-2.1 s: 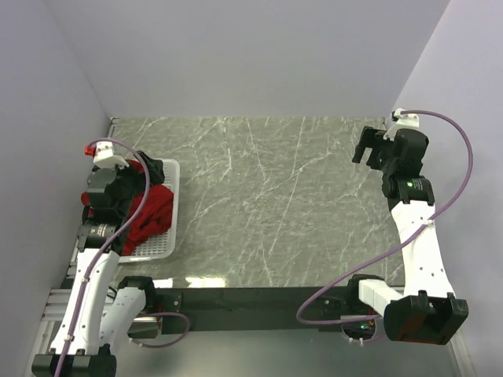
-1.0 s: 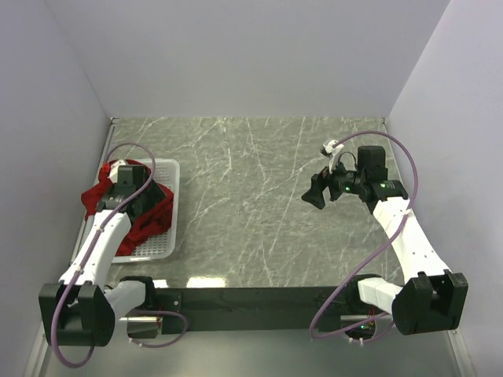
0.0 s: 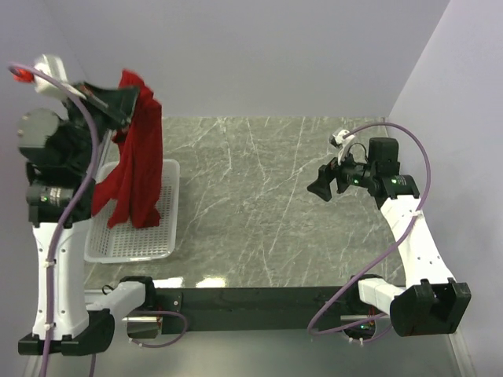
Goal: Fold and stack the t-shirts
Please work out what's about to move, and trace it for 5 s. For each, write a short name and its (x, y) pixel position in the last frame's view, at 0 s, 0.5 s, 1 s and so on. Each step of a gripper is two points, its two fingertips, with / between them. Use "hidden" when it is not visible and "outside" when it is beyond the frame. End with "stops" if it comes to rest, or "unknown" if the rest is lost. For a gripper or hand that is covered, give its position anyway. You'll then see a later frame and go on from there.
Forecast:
red t-shirt: (137, 160) (194, 161) (254, 175) (259, 201) (257, 204) (255, 204) (272, 181) (286, 155) (276, 180) (275, 194) (275, 207)
robot's left gripper: (137, 86)/(137, 86) outside (240, 55)/(240, 55) (251, 144)/(251, 144) (238, 137)/(238, 137) (226, 134)/(226, 134) (201, 127)/(201, 127) (183, 105)/(183, 105) (200, 133)/(200, 133) (205, 178)/(223, 170) (191, 162)/(212, 155)
robot's right gripper: (308, 187)/(324, 171) (313, 184)/(330, 169) (328, 177)/(348, 163) (304, 201)/(315, 182) (275, 221)/(286, 205) (265, 207)/(268, 204) (311, 149)/(311, 149) (346, 122)/(346, 122) (324, 168)/(324, 168) (309, 178)/(323, 170) (285, 263)/(284, 245)

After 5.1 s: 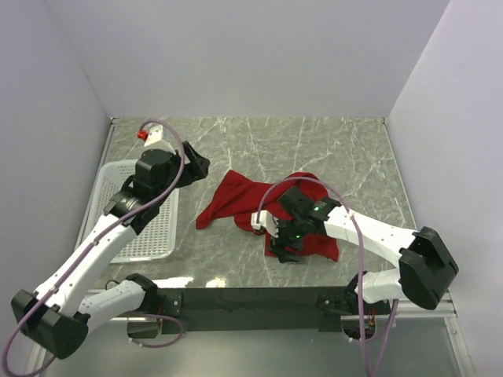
red t-shirt: (275, 210) (277, 210) (279, 209) (293, 200) (294, 204) (294, 204) (294, 204) (285, 193) stops
robot's left gripper: (186, 167)/(208, 160) (178, 181)/(199, 174) (191, 188)/(211, 182) (206, 190)/(224, 187) (213, 196)/(231, 193) (225, 212)/(240, 211) (233, 217)/(233, 217) (242, 119)/(242, 119) (224, 131)/(240, 119) (229, 206)/(249, 206) (214, 200)/(236, 196)
robot's right gripper: (280, 262)/(280, 243) (269, 257)/(270, 249) (286, 190)/(286, 190) (346, 139)/(352, 138) (317, 169)/(330, 159) (311, 191)/(322, 180) (310, 194)/(321, 183) (310, 195)/(321, 183) (309, 204)/(319, 191) (305, 225)/(313, 211) (299, 253)/(298, 234)

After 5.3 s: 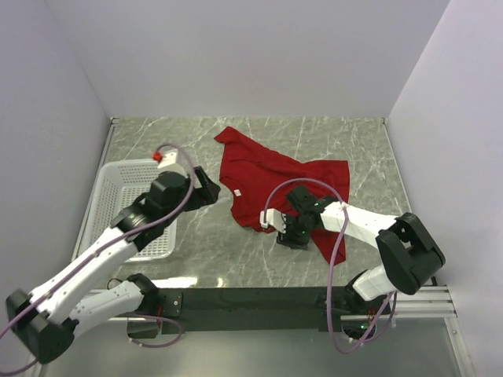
red t-shirt: (283, 195) (277, 212) (266, 229) (266, 229) (266, 229) (271, 226) (284, 220) stops
robot's left gripper: (195, 193)/(218, 187) (186, 194)/(210, 187) (193, 202)/(216, 195) (222, 203)/(243, 199) (228, 215)/(246, 212) (229, 216)/(247, 212) (228, 215)/(245, 210) (223, 210)/(242, 205) (217, 148)/(233, 141) (228, 148)/(237, 141) (235, 143)/(235, 142)
robot's right gripper: (291, 248)/(292, 235) (264, 270)/(264, 270) (253, 252)/(250, 239) (315, 190)/(324, 188) (318, 187)/(327, 187) (326, 184)/(326, 184) (367, 141)/(367, 141) (373, 142)/(373, 142) (361, 157)/(361, 157) (357, 158)/(357, 158) (355, 158)/(355, 158)

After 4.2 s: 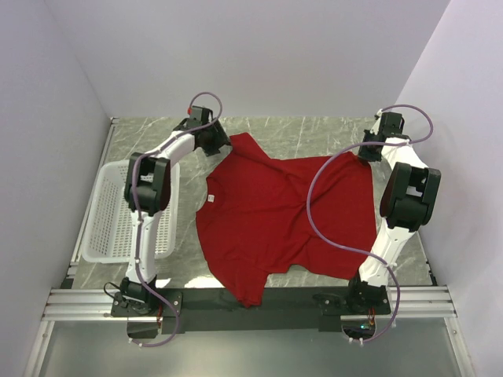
red t-shirt: (286, 219) (286, 219) (286, 219) (283, 212) (283, 207) (281, 207) (281, 209) (280, 209) (280, 207) (280, 204) (280, 201)
robot's left gripper: (221, 152)/(232, 144) (231, 145)/(237, 139) (235, 140)/(235, 140) (222, 103)/(222, 103) (212, 111)/(212, 111) (198, 116)/(198, 116) (190, 132)/(190, 132) (195, 129)/(195, 129) (211, 114)/(211, 114) (212, 102)/(221, 90) (185, 135)/(202, 127)
robot's right gripper: (358, 158)/(358, 158) (356, 158)/(356, 158) (354, 157)/(354, 157) (356, 142)/(356, 142) (361, 130)/(361, 130) (357, 131)/(357, 131) (365, 140)/(365, 140) (366, 134)/(366, 134) (366, 122)/(366, 122) (362, 111)/(377, 118) (356, 165)/(376, 158)

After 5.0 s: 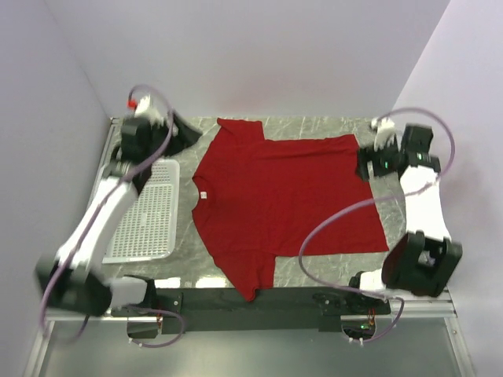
red t-shirt: (280, 201) (280, 201) (280, 201) (280, 201) (280, 202) (284, 214) (287, 225) stops
robot's left gripper: (185, 142)/(202, 134) (205, 236)/(219, 228) (205, 258)/(220, 250) (209, 256)/(224, 248) (216, 253)/(218, 253) (213, 263)/(213, 263) (206, 282)/(207, 282) (202, 196)/(222, 189) (204, 144)/(216, 137) (208, 137)/(219, 130) (210, 143)/(221, 136)
robot's right gripper: (356, 172)/(376, 165) (365, 230)/(383, 228) (371, 237)/(388, 237) (377, 245)/(390, 246) (383, 251)/(383, 251) (396, 263)/(396, 263) (402, 278)/(402, 278) (371, 218)/(386, 217) (357, 158)/(365, 160) (354, 155)/(362, 157) (352, 158)/(359, 159)

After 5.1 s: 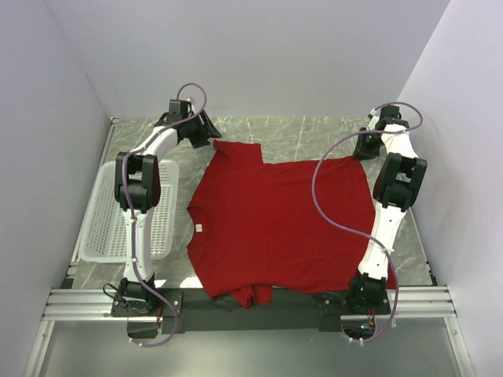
red t-shirt: (286, 228) (286, 228) (286, 228) (286, 228) (286, 228) (286, 228) (282, 219) (279, 211) (289, 142) (290, 107) (284, 145)
robot's left gripper: (210, 143)/(221, 136) (210, 148)/(221, 140) (215, 142)/(221, 137) (214, 143)/(220, 138) (214, 144)/(220, 141) (219, 141)/(219, 141) (215, 114)/(215, 114) (201, 112)/(201, 112) (160, 43)/(160, 43) outside outside
robot's right gripper: (352, 158)/(357, 159) (354, 159)/(354, 159) (354, 159)/(354, 159) (354, 159)/(354, 159) (353, 159)/(353, 159) (351, 159)/(351, 159) (351, 150)/(351, 150) (360, 139)/(360, 139) (421, 71)/(421, 71) outside (487, 33)/(487, 33)

